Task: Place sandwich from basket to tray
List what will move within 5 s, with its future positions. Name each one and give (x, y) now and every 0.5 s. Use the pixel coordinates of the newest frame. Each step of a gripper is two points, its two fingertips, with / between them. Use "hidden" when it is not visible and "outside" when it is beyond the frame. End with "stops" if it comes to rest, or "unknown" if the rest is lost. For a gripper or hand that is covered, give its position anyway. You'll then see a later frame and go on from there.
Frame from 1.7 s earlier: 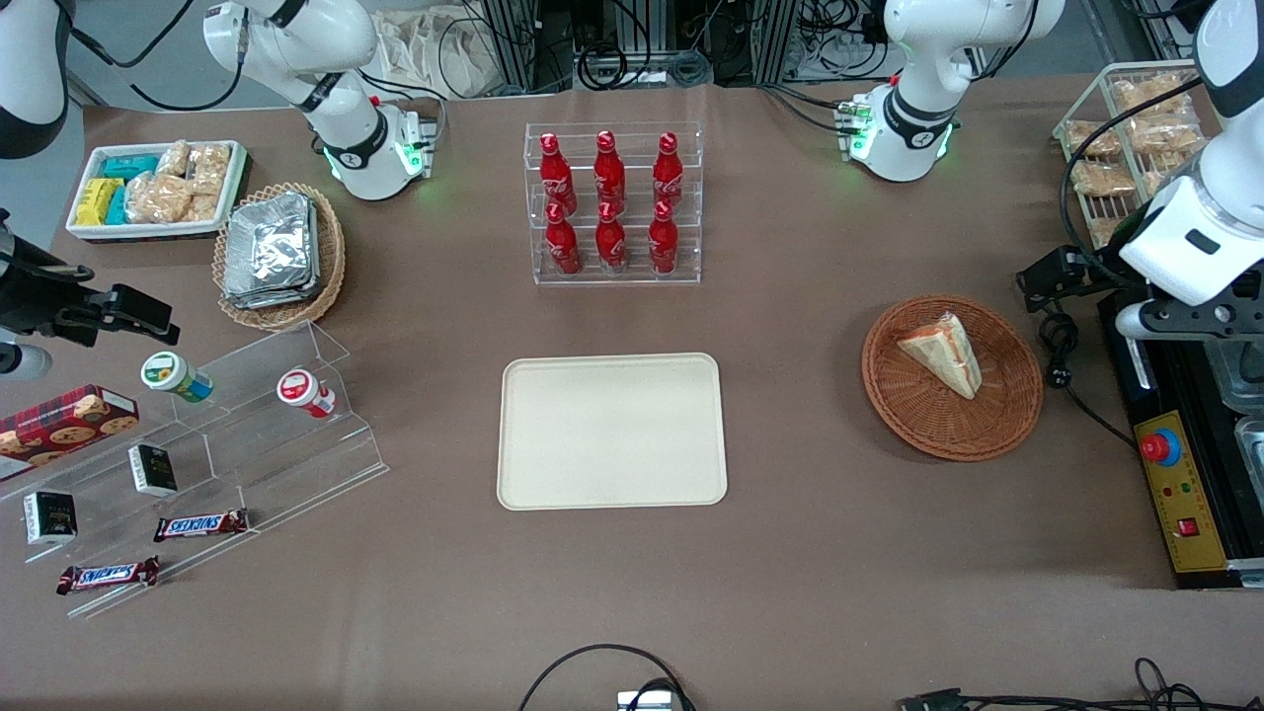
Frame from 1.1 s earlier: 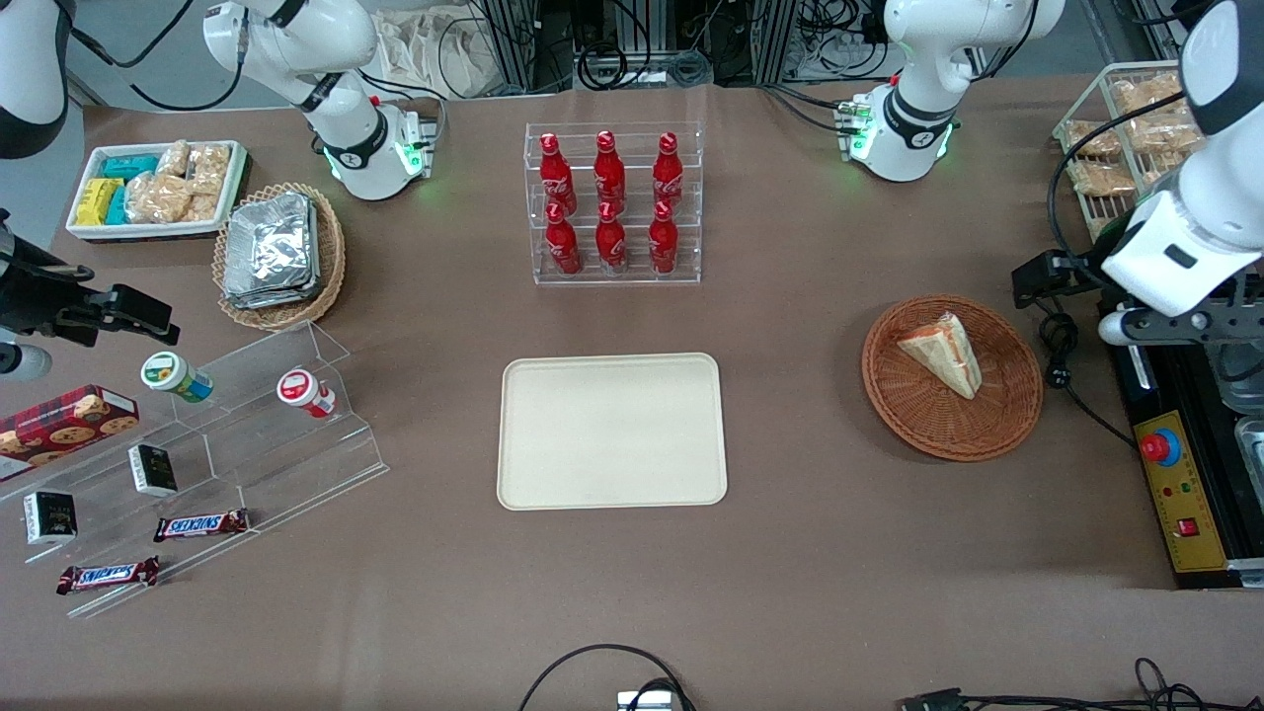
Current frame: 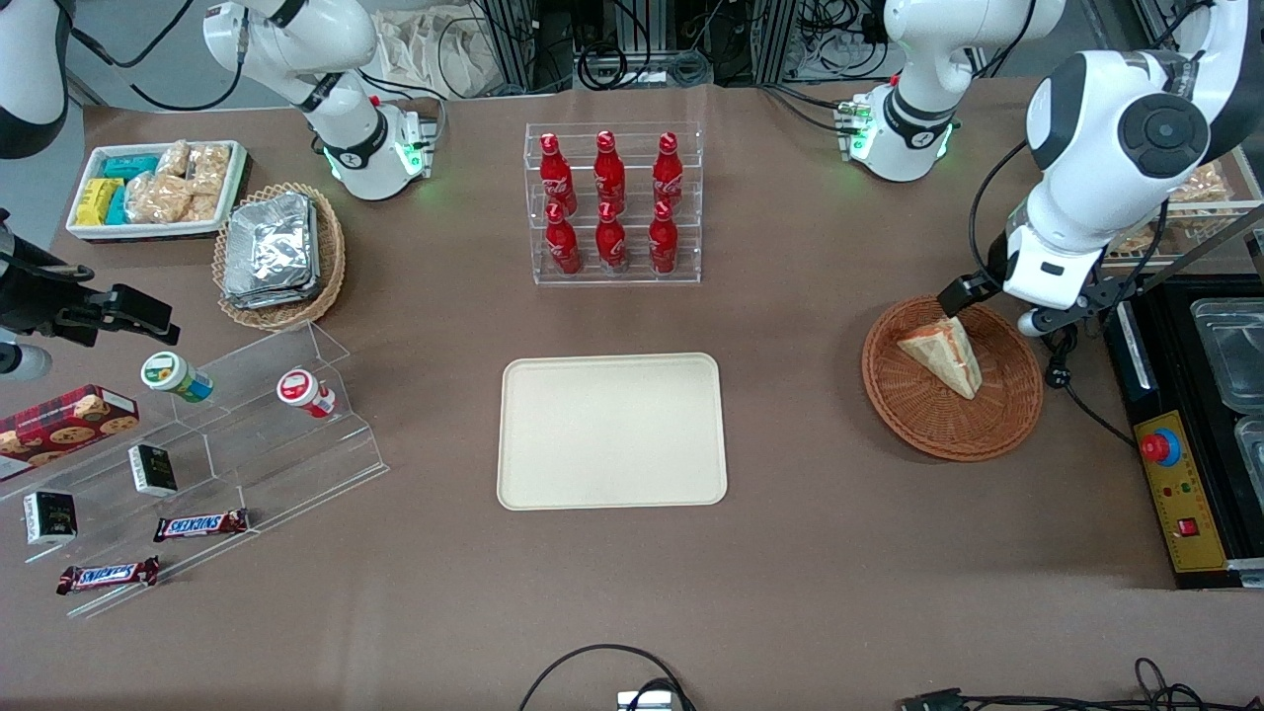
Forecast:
triangular sandwich: (944, 354) (944, 354) (944, 354) (944, 354) (944, 354) (944, 354) (944, 354) (944, 354) (941, 355) (924, 358) (883, 365)
gripper: (949, 312)/(1005, 287) (946, 327)/(991, 297) (936, 336)/(973, 301) (927, 346)/(960, 310) (924, 350)/(955, 314) (920, 353)/(949, 319) (926, 350)/(942, 330) (929, 348)/(941, 332) (933, 339)/(940, 331) (921, 335)/(932, 327) (872, 335)/(885, 330)

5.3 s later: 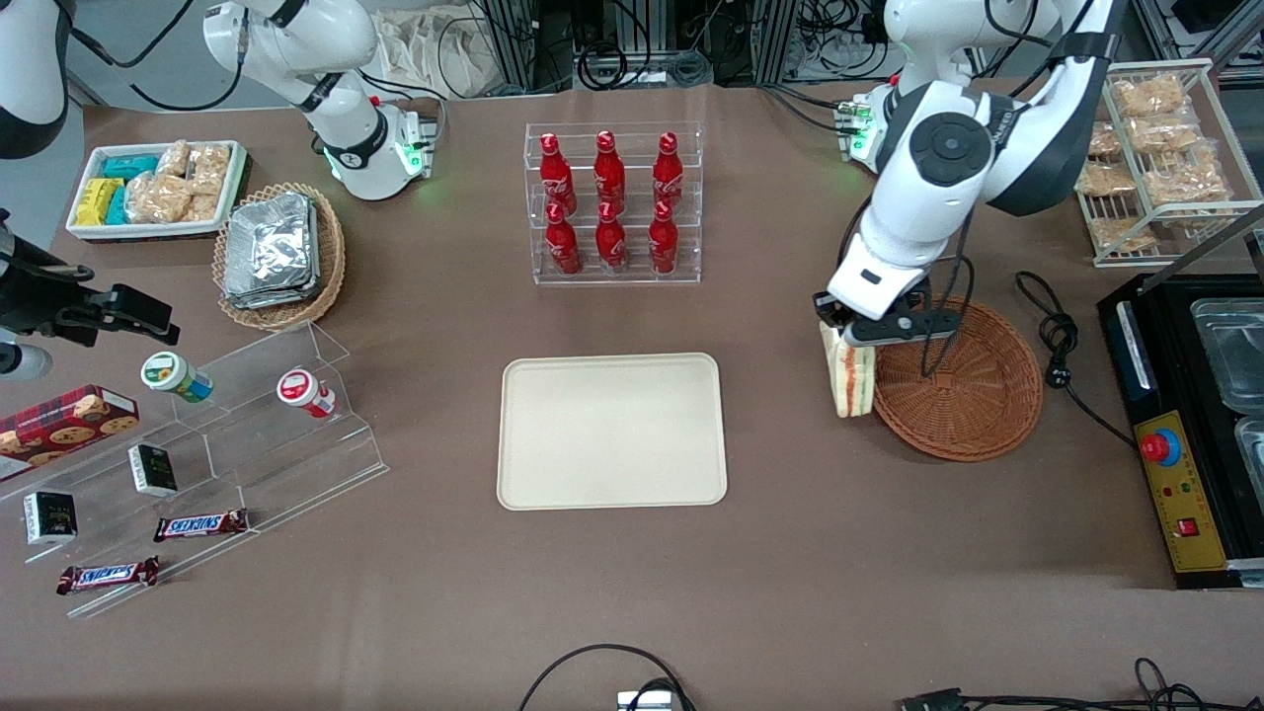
triangular sandwich: (849, 369) (791, 379) (747, 400) (714, 413) (688, 420) (676, 423) (674, 424) (674, 421) stops
gripper: (842, 332)/(857, 330) (783, 335)/(800, 335) (733, 356)/(749, 355) (701, 370)/(716, 369) (677, 377)/(692, 377) (668, 381)/(683, 381) (663, 383)/(692, 383) (650, 392)/(704, 390) (699, 421)/(759, 406) (790, 431)/(853, 404) (835, 417)/(900, 391)

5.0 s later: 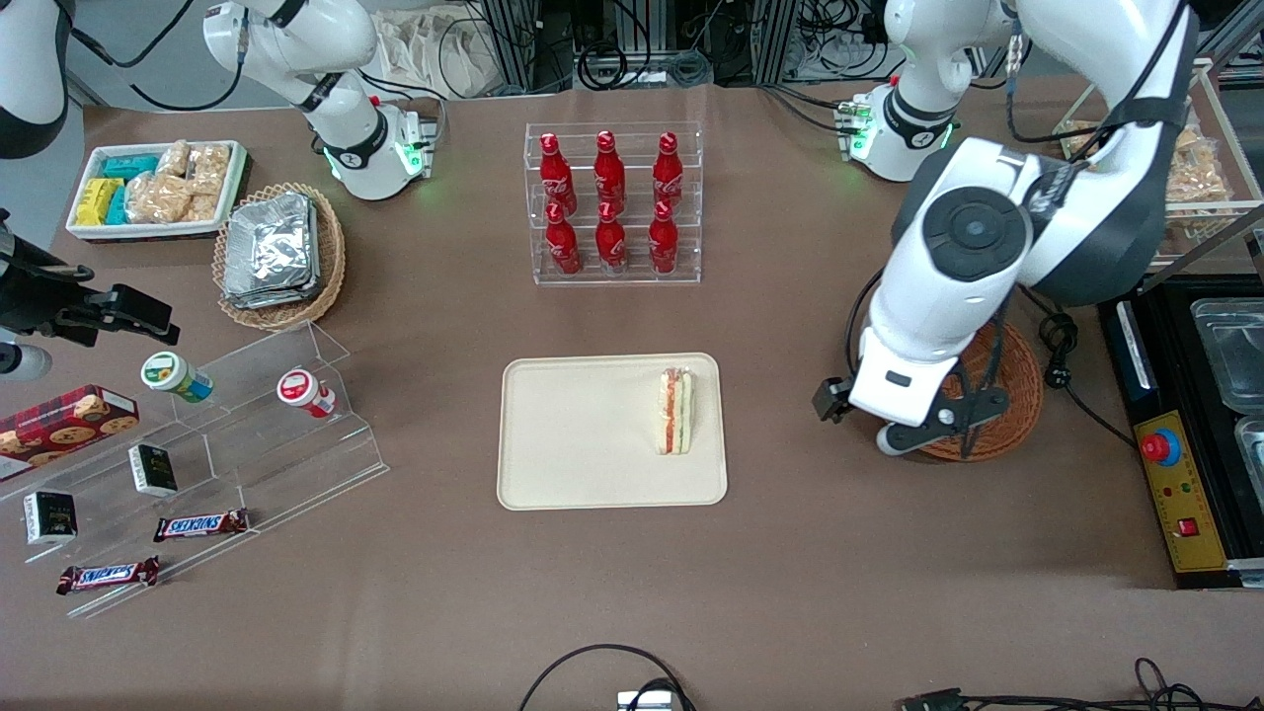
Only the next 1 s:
gripper: (836, 416)/(902, 391) (942, 386)/(1013, 370) (1037, 317)/(1117, 313)

